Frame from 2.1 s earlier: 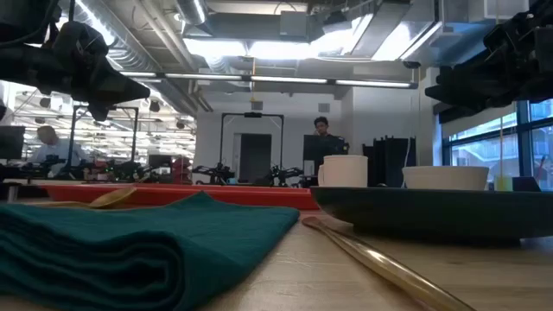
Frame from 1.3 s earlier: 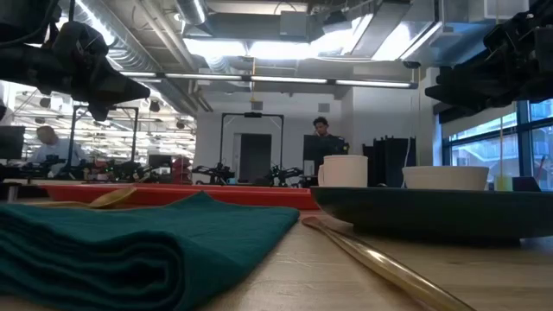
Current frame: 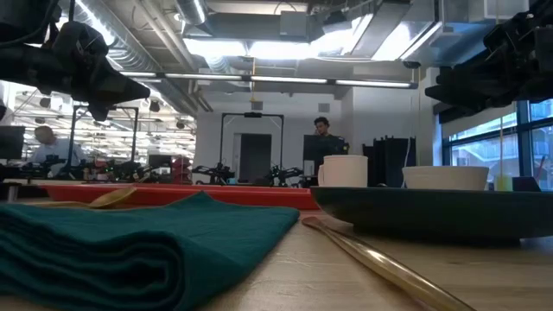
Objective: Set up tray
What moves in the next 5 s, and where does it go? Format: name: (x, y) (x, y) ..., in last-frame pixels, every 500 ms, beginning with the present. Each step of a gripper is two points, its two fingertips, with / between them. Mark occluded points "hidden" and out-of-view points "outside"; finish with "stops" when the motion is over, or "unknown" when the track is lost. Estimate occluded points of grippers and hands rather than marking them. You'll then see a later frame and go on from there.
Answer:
robot's right gripper: (435, 82)/(424, 93) (435, 82)/(424, 93) (435, 82)/(424, 93) (435, 82)/(424, 93) (435, 80)/(425, 95) (435, 78)/(425, 96) (436, 77)/(426, 97) (434, 90)/(426, 112) (411, 85)/(411, 104) (385, 93)/(390, 107) (354, 114)/(367, 120)

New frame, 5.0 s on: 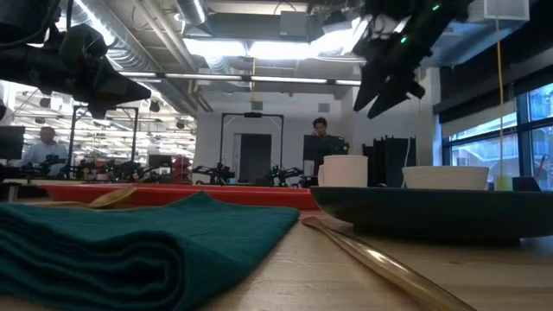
white mug: (344, 179) (344, 179) (344, 179) (343, 177) (324, 158) (290, 147) (285, 173) (290, 176) stops
robot's right gripper: (354, 114)/(367, 120) (354, 156)/(364, 157) (355, 163)/(366, 165) (358, 164)/(359, 164) (330, 125)/(331, 125) (301, 139)/(301, 139) (297, 159)/(297, 159) (301, 161)/(301, 161) (300, 161)/(301, 161) (296, 152)/(300, 154) (303, 103)/(305, 107)

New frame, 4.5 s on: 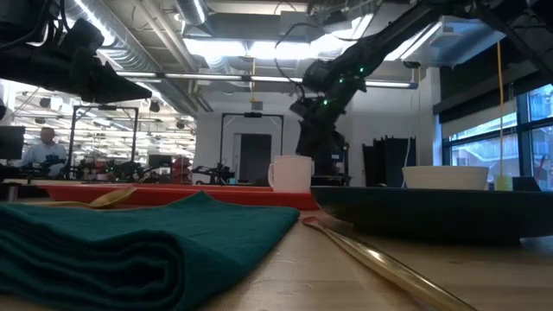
dark green plate: (438, 213) (438, 213) (438, 213) (438, 213) (438, 213) (440, 213) (432, 213) (364, 156) (271, 81) (237, 99) (243, 171)
robot's right gripper: (296, 152)/(300, 154) (303, 103)/(305, 107) (378, 172)/(376, 175) (384, 185)/(381, 187) (382, 181)/(378, 184) (376, 193)/(373, 196) (376, 200)/(375, 201) (368, 193)/(368, 193) (270, 84)/(270, 84) (257, 110)/(257, 110) (260, 163)/(261, 163)

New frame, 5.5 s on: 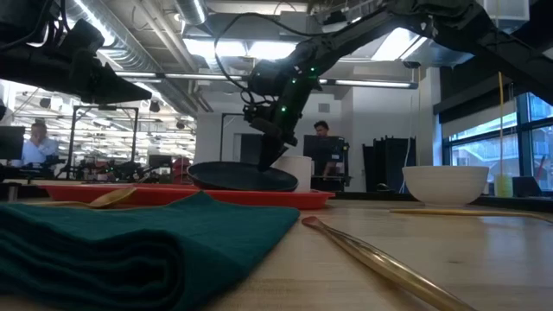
robot's right gripper: (260, 171)/(260, 171) (257, 170)/(260, 170) (262, 133)/(265, 135) (237, 171)/(238, 171) (239, 190)/(239, 190) (246, 190)/(246, 190) (303, 142)/(303, 144) (332, 103)/(333, 104) (419, 128)/(422, 128) (433, 150)/(454, 147) (457, 150)/(480, 144)

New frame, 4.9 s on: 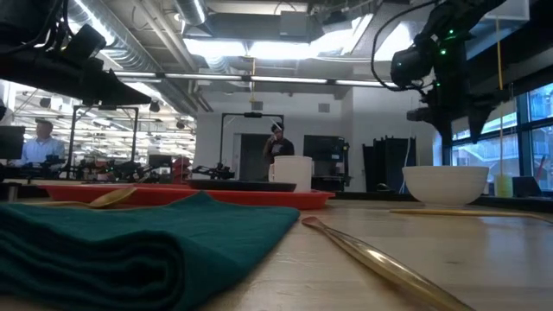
white bowl: (446, 185) (446, 185) (445, 185) (430, 177) (381, 140) (299, 60) (245, 73) (246, 105) (246, 137) (247, 164) (246, 166)
robot's right gripper: (451, 150)/(474, 144) (477, 173)/(501, 167) (475, 187)/(492, 184) (472, 185)/(473, 185) (410, 144)/(411, 144) (309, 62)/(309, 62) (257, 100)/(257, 100) (263, 154)/(263, 154) (262, 167)/(262, 167) (265, 171)/(266, 171) (265, 173)/(266, 173)

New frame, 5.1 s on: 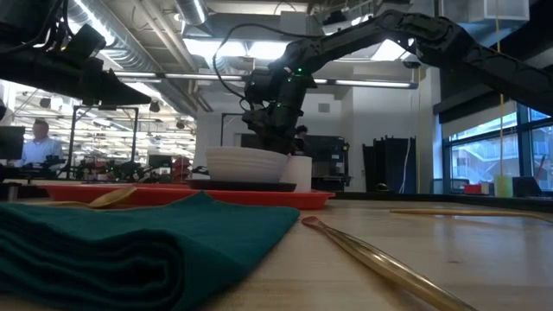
robot's left gripper: (150, 102)/(150, 102) (150, 102)/(150, 102) (150, 103)/(150, 102) (150, 103)/(150, 102) (150, 103)/(150, 103) (150, 103)/(150, 103) (151, 101)/(151, 100) (152, 102)/(150, 100) (156, 84)/(150, 80) (179, 76)/(172, 75) (201, 126)/(190, 117)
robot's right gripper: (265, 173)/(266, 173) (263, 172)/(267, 173) (259, 170)/(266, 173) (258, 169)/(267, 174) (248, 158)/(256, 162) (240, 135)/(247, 139) (241, 125)/(246, 129) (267, 79)/(273, 82) (306, 61)/(314, 65) (326, 85)/(334, 91) (331, 93)/(338, 100)

